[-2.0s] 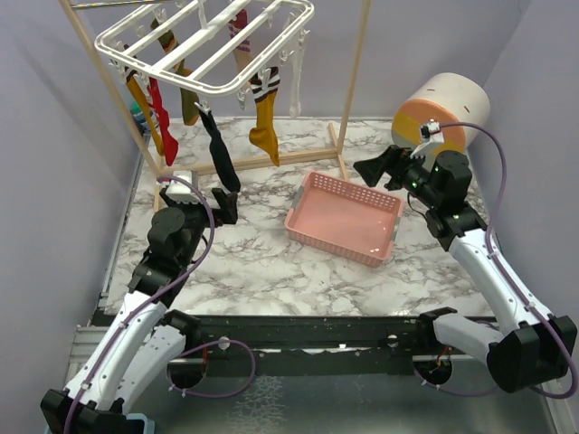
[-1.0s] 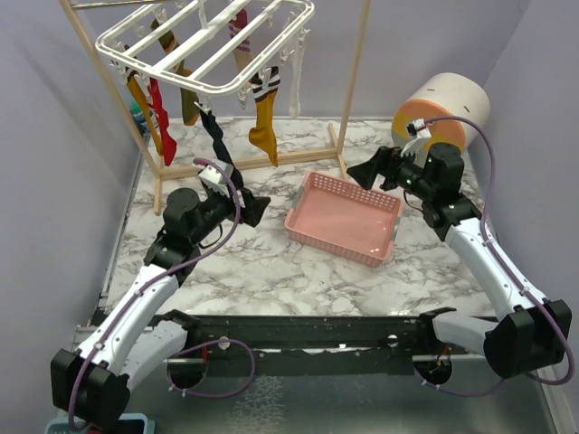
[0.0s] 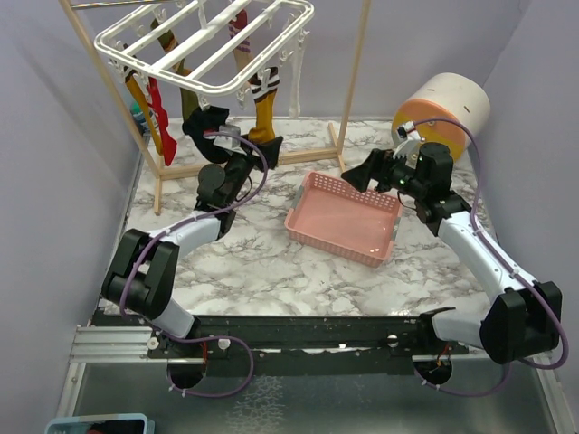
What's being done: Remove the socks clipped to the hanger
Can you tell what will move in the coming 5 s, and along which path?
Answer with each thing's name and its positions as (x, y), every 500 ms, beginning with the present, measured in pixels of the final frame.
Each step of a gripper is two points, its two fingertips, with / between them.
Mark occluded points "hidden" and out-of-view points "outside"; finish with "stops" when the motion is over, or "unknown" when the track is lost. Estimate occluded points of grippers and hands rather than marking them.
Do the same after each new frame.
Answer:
mustard sock with striped cuff: (264, 114) (270, 119) (273, 124) (273, 127) (274, 127) (274, 127) (274, 127) (276, 142) (278, 159) (305, 178) (340, 195)
black sock: (205, 132) (209, 135) (212, 137) (213, 137) (213, 137) (213, 137) (212, 137) (209, 136) (207, 135) (211, 141) (222, 150)
robot's left gripper: (264, 131)/(281, 136) (281, 135)/(281, 135) (283, 142)/(283, 142) (285, 144)/(285, 144) (287, 145)/(287, 145) (287, 146)/(287, 146) (288, 146)/(288, 146) (288, 146)/(288, 146) (289, 148)/(289, 148) (316, 156)/(316, 156) (354, 191)/(354, 191)
robot's right gripper: (344, 174)/(365, 171) (316, 116)/(333, 101) (279, 105)/(286, 84) (263, 98)/(264, 71) (251, 104)/(250, 76) (250, 103)/(250, 81) (257, 90)/(258, 70) (259, 77)/(259, 76) (257, 93)/(260, 63) (285, 131)/(297, 104) (373, 126)/(411, 108)

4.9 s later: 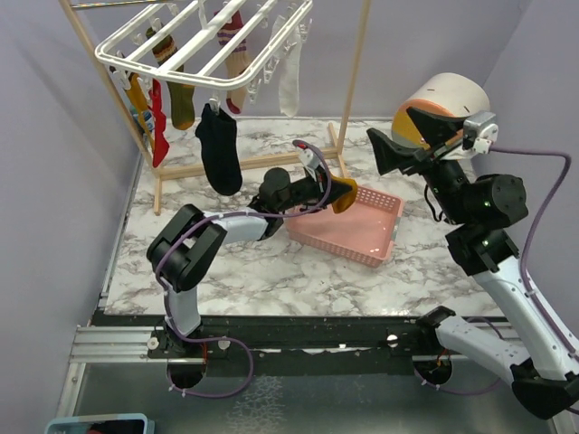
mustard sock with striped cuff: (340, 193) (339, 199) (296, 186) (304, 187) (340, 205) (351, 231) stops
black sock: (219, 150) (234, 147) (219, 148) stops
red sock: (159, 126) (173, 127) (168, 127) (161, 127) (169, 126) (156, 124) (170, 120) (168, 121) stops
second mustard sock: (139, 107) (149, 113) (143, 109) (144, 108) (144, 109) (142, 109) (148, 110) stops
robot's left gripper: (351, 185)/(351, 185) (348, 197)/(361, 207) (301, 168)/(325, 189) (300, 183)/(324, 202) (342, 180)/(359, 201) (322, 216)/(338, 240) (262, 181)/(294, 202) (200, 212)/(237, 215) (217, 203)/(253, 216) (244, 184)/(271, 202) (220, 182)/(245, 197)
robot's right gripper: (369, 126)/(406, 107) (357, 137)/(393, 122) (354, 138)/(390, 122) (351, 139)/(385, 124) (376, 132)/(416, 121) (378, 134)/(418, 123) (372, 135)/(411, 124) (360, 137)/(397, 125) (354, 142)/(388, 129) (351, 145)/(385, 131) (348, 147)/(381, 132)

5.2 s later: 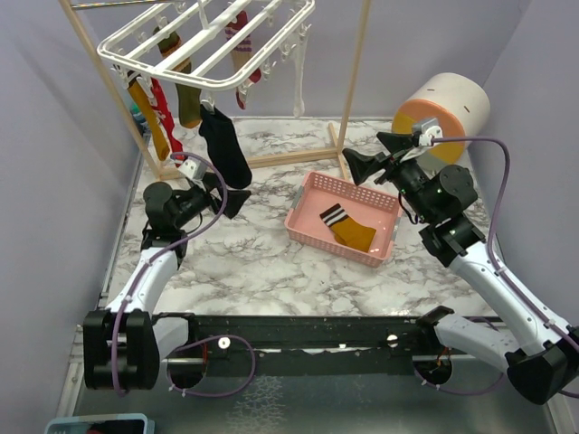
black sock: (224, 149) (221, 148) (225, 151) (226, 153) (228, 155) (229, 161) (233, 173) (248, 177) (299, 186) (334, 192) (351, 226)
white sock: (299, 71) (292, 68) (294, 61) (294, 60) (294, 60) (296, 61) (300, 64) (301, 69) (298, 72) stops
robot's left gripper: (229, 176)/(250, 191) (243, 162)/(244, 162) (245, 170)/(245, 170) (246, 171)/(246, 171) (248, 174)/(248, 174) (248, 174)/(248, 174) (248, 175)/(248, 175) (262, 177)/(262, 177) (308, 186)/(308, 186) (349, 182)/(349, 182) (345, 203)/(352, 229)
robot's right gripper: (345, 149)/(377, 132) (325, 157)/(350, 136) (267, 134)/(283, 105) (216, 135)/(226, 107) (210, 122)/(218, 99) (212, 113)/(216, 100) (213, 103)/(214, 98) (213, 132)/(224, 107) (301, 120)/(326, 103) (373, 119)/(408, 112) (389, 131)/(425, 128)

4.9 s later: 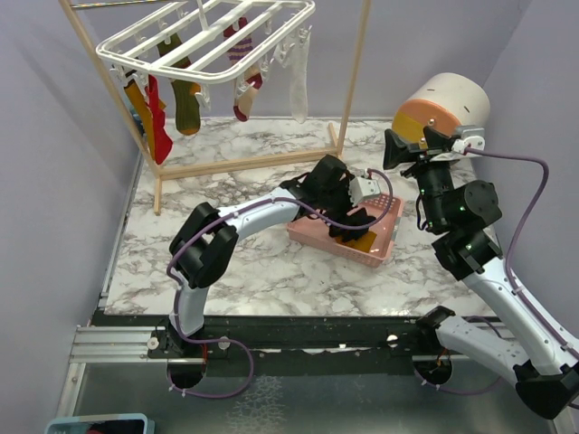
white sock: (299, 76) (297, 71) (297, 73) (298, 75) (298, 76) (297, 75) (297, 75) (291, 89) (285, 107) (291, 144) (272, 158)
maroon and beige striped sock: (244, 69) (247, 63) (246, 65) (246, 66) (245, 67) (245, 68) (245, 69) (243, 70) (254, 75) (292, 79) (271, 98)
white clip hanger: (205, 35) (208, 35) (207, 36) (207, 36) (205, 36) (206, 36) (206, 36) (202, 38) (204, 39) (201, 36) (188, 42)
red sock: (158, 125) (166, 125) (164, 125) (162, 125) (161, 126) (161, 125) (160, 124) (155, 120) (147, 113) (161, 87) (158, 59)
olive striped sock: (183, 87) (187, 81) (186, 83) (185, 85) (184, 87) (183, 86) (183, 86) (183, 83) (190, 81) (246, 62) (240, 68)
second mustard sock: (143, 110) (147, 111) (146, 111) (145, 111) (145, 110) (144, 110) (143, 109) (141, 97) (144, 83) (192, 69) (202, 56)
robot's left gripper: (349, 204)/(355, 224) (338, 203)/(345, 231) (318, 171)/(327, 203) (264, 152)/(283, 179) (273, 115)/(297, 131) (296, 97)/(326, 106) (281, 99)/(304, 100) (294, 121)/(294, 121) (295, 154)/(295, 154) (303, 186)/(303, 186) (290, 204)/(290, 204)
robot's right gripper: (388, 129)/(424, 125) (384, 132)/(421, 129) (378, 125)/(415, 123) (372, 122)/(410, 121) (373, 121)/(411, 120) (374, 123)/(413, 121) (376, 124)/(415, 122) (381, 125)/(421, 122) (374, 127)/(412, 124) (362, 130)/(397, 125) (313, 111)/(339, 93)

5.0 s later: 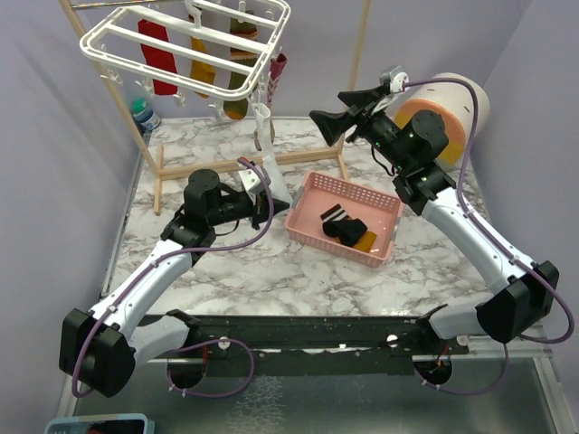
white sock: (272, 158) (276, 156) (278, 156) (279, 166) (283, 202) (290, 198) (324, 189) (333, 215) (337, 218) stops
maroon and beige striped sock: (271, 98) (284, 91) (278, 93) (278, 92) (282, 95) (289, 86) (275, 90) (276, 83) (270, 82) (265, 78) (261, 74)
white clip hanger: (188, 42) (189, 40) (186, 38) (185, 37) (190, 37) (197, 36) (196, 37) (205, 38) stops
red sock: (158, 59) (163, 63) (151, 69) (154, 71) (158, 71) (160, 87) (153, 91) (160, 97) (148, 112) stops
olive striped sock: (240, 68) (261, 58) (240, 66) (239, 69) (241, 71) (246, 73) (229, 76) (229, 77) (216, 82) (208, 82) (202, 81)
second mustard sock: (202, 56) (208, 54) (190, 59) (189, 59) (192, 64) (195, 75) (180, 78) (178, 81) (169, 94) (163, 97) (159, 97)
robot's left gripper: (290, 204)/(290, 204) (291, 198)/(291, 198) (291, 197)/(291, 197) (291, 197)/(291, 197) (289, 198)/(289, 198) (296, 184)/(296, 184) (337, 179)/(337, 179) (348, 202)/(352, 211) (326, 203)/(341, 226) (291, 162)/(315, 190) (250, 150)/(278, 163)
robot's right gripper: (312, 111)/(339, 93) (268, 102)/(294, 80) (250, 96)/(279, 82) (258, 87)/(272, 81) (260, 84)/(268, 80) (265, 117)/(287, 106) (380, 109)/(413, 110) (394, 121)/(428, 124) (396, 118)/(431, 122) (389, 118)/(427, 122) (386, 121)/(426, 123)

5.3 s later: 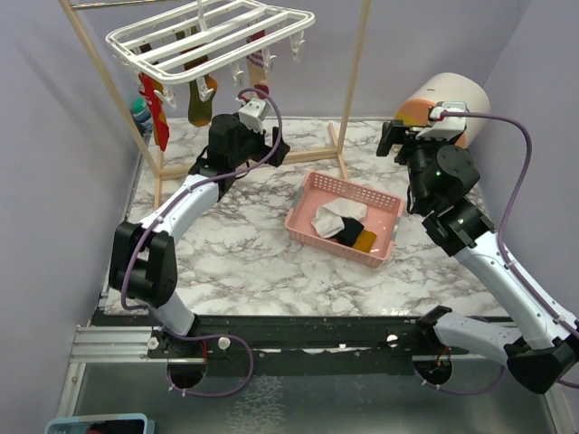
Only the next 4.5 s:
maroon and beige striped sock: (259, 71) (264, 67) (264, 68) (261, 68) (273, 84) (293, 108) (309, 132) (278, 153) (269, 162) (270, 159)
white clip hanger: (209, 37) (211, 37) (210, 37) (212, 37) (207, 37) (198, 38) (190, 37) (192, 30) stops
red sock: (155, 110) (160, 115) (154, 116) (157, 114) (160, 102) (160, 85) (164, 68) (232, 50) (226, 42) (213, 57)
olive striped sock: (198, 80) (206, 80) (204, 81) (205, 79) (221, 78) (242, 78) (264, 80) (290, 109) (279, 113) (288, 96)
second mustard sock: (157, 97) (165, 97) (158, 98) (163, 99) (179, 91) (197, 77) (219, 64) (284, 80) (277, 73) (266, 67)
robot's left gripper: (264, 136)/(288, 146) (260, 106)/(287, 110) (251, 107)/(278, 106) (248, 94)/(252, 93) (281, 115)/(281, 115) (315, 129)/(315, 129) (333, 172)/(333, 172) (311, 191)/(311, 191) (300, 208)/(300, 208) (294, 205)/(294, 205)
robot's right gripper: (386, 122)/(426, 124) (384, 125)/(424, 125) (375, 129)/(414, 127) (370, 130)/(408, 127) (357, 133)/(394, 129) (360, 128)/(396, 125) (378, 123)/(417, 123) (380, 128)/(419, 127) (364, 133)/(401, 128) (338, 117)/(372, 106)

